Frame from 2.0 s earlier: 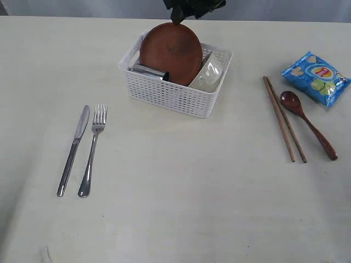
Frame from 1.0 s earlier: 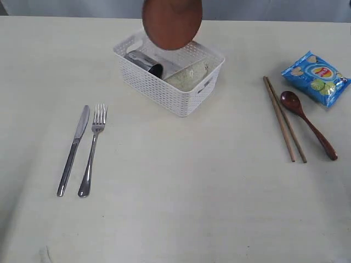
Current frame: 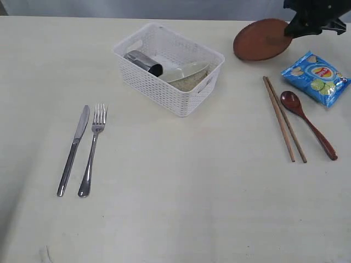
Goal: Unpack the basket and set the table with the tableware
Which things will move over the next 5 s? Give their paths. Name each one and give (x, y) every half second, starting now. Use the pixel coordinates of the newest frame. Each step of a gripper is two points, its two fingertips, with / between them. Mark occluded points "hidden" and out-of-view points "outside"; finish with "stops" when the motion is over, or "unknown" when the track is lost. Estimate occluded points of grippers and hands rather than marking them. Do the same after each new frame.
brown wooden plate: (263, 39) (258, 54) (257, 56) stops
white plastic basket: (169, 69) (169, 69) (169, 69) (169, 69) (169, 69) (169, 69) (169, 69) (169, 69) (158, 71) (174, 67) (175, 66)
pale ceramic bowl: (186, 79) (186, 79) (186, 79) (186, 79) (186, 79) (186, 79) (186, 79) (186, 79) (176, 74) (198, 54) (195, 34)
steel cup: (144, 64) (144, 64) (144, 64) (144, 64) (144, 64) (144, 64) (144, 64) (144, 64) (133, 68) (149, 65) (151, 64)
wooden chopstick: (279, 119) (279, 119) (295, 174) (301, 196) stops
robot's right gripper: (283, 31)/(290, 34) outside outside/(223, 1) (175, 31)/(193, 32) (191, 44)/(209, 44) (192, 63)/(210, 64) (193, 71)/(211, 71) (193, 70)/(207, 71) (194, 63)/(195, 63) (215, 22)/(215, 22) outside

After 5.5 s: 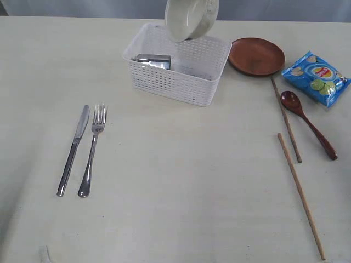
pale ceramic bowl: (191, 14) (198, 46) (201, 59) (201, 59) (199, 59) (198, 33) (184, 26) (146, 105) (145, 155) (146, 148) (153, 148)
robot's right gripper: outside outside (214, 38)/(229, 35) (209, 52)/(227, 49) (207, 55)/(222, 52) (224, 6)/(226, 5) outside (171, 110)/(173, 110) (168, 142)/(170, 142) (171, 134)/(173, 134) (161, 114)/(181, 110)

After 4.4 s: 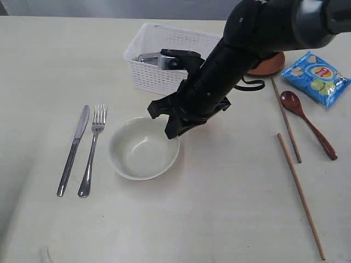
pale ceramic bowl: (144, 148) (153, 148) stops
steel cup: (156, 62) (156, 62) (156, 62) (156, 62) (157, 62) (157, 61) (180, 21) (130, 22) (111, 42) (103, 63) (101, 72)
robot's right gripper: (168, 135)/(170, 135) (165, 135)/(185, 131) (166, 20)/(187, 22) (165, 31)/(182, 38) (166, 49)/(181, 57) (157, 54)/(163, 57) (174, 11)/(176, 11) (113, 15)/(115, 14) (91, 65)/(93, 63) (87, 72)/(88, 71) (88, 82)/(90, 80)

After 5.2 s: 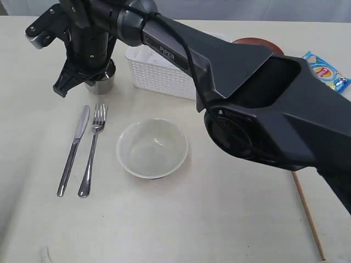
robot's right gripper: (89, 83)/(90, 81) (87, 87)/(91, 84) (73, 68)/(85, 54) outside outside outside (127, 12)/(127, 12) (221, 18)/(221, 18) (303, 93)/(303, 93) (322, 120)/(322, 120) (309, 118)/(329, 117)

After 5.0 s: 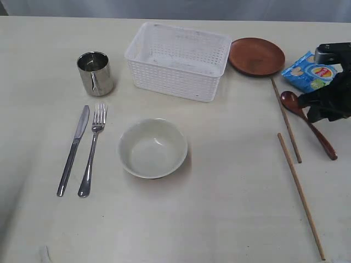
dark red wooden spoon: (308, 123) (308, 123) (283, 79) (240, 79) (185, 136) (183, 160) (176, 167) (172, 167) (168, 166) stops
robot's right gripper: (309, 118)/(329, 117) (305, 134)/(321, 134) (313, 110)/(319, 110) (223, 88)/(228, 85) (187, 149)/(193, 145) (180, 169)/(187, 165) (180, 181)/(187, 178) (169, 179)/(185, 173) (178, 124)/(201, 111) (289, 127)/(315, 119) (300, 177)/(318, 173)

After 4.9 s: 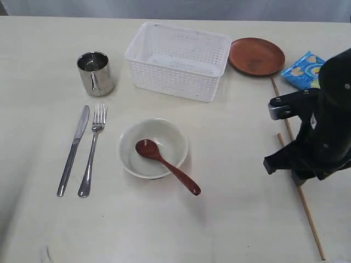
wooden chopstick: (301, 196) (302, 196) (303, 196) (249, 183) (182, 166) (142, 157) (143, 162) stops
robot's right gripper: (298, 181)/(321, 175) (297, 173)/(314, 172) (296, 185)/(300, 184) (234, 132)/(238, 131) (142, 122)/(145, 123) (140, 137)/(144, 138) (143, 144)/(146, 145) (143, 144)/(146, 145) (135, 133)/(155, 136) (270, 71)/(293, 70) (286, 109)/(306, 109)

